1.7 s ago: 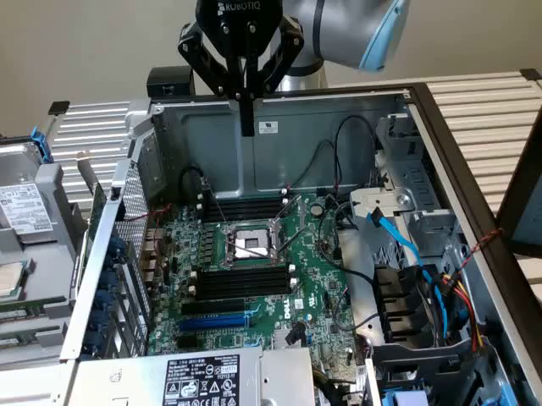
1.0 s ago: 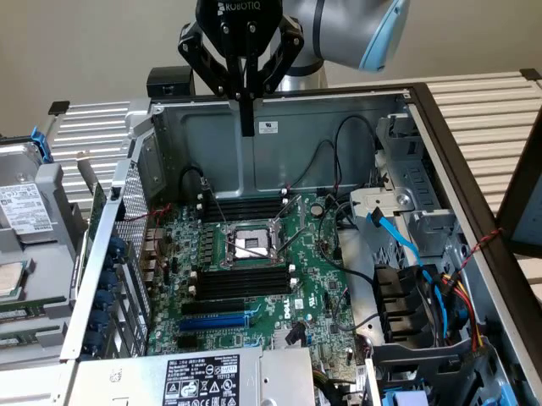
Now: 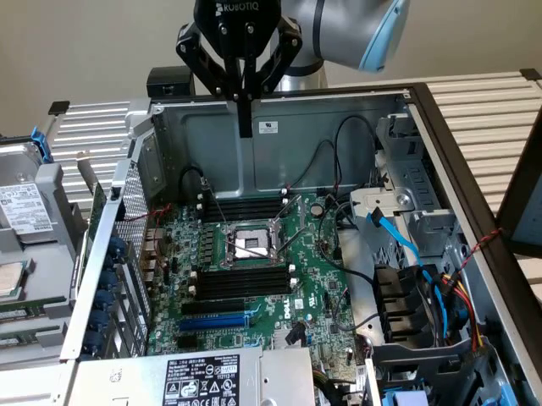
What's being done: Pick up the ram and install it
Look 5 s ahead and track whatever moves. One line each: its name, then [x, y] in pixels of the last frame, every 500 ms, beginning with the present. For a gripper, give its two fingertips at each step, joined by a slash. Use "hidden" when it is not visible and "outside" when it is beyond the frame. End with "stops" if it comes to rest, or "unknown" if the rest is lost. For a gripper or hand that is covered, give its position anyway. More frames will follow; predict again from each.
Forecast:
black Robotiq gripper: [242, 137]/[249, 137] [228, 141]/[234, 141] [217, 144]/[224, 144] [209, 145]/[216, 145] [205, 146]/[215, 145] [201, 147]/[215, 145] [198, 148]/[214, 145] [197, 150]/[213, 145] [193, 152]/[208, 148] [188, 155]/[203, 149] [182, 156]/[196, 150]

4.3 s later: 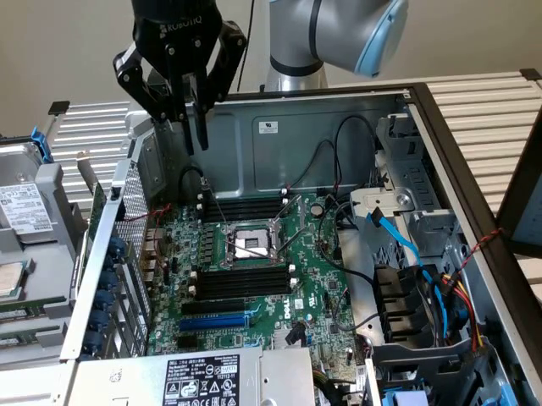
black Robotiq gripper: [191, 154]/[205, 149] [185, 155]/[199, 150] [179, 157]/[193, 151] [173, 158]/[187, 152] [167, 160]/[181, 153] [152, 161]/[166, 154] [135, 163]/[150, 155] [118, 165]/[133, 156] [98, 166]/[113, 158] [77, 168]/[93, 160] [57, 170]/[73, 162]

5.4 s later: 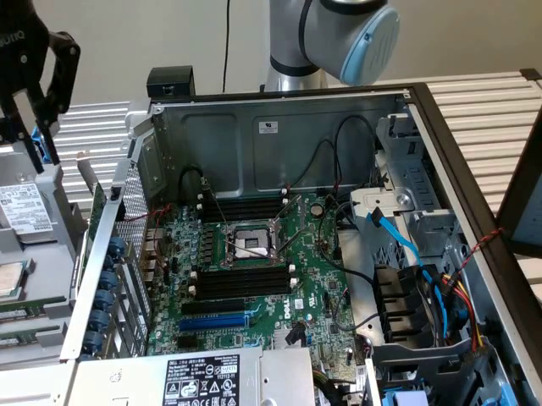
black Robotiq gripper: [41, 172]/[57, 163] [32, 173]/[48, 164] [23, 174]/[40, 165] [15, 176]/[31, 166] [6, 177]/[23, 167] [6, 178]/[22, 167] [6, 178]/[21, 167] [4, 181]/[21, 165] [2, 184]/[23, 162] stops

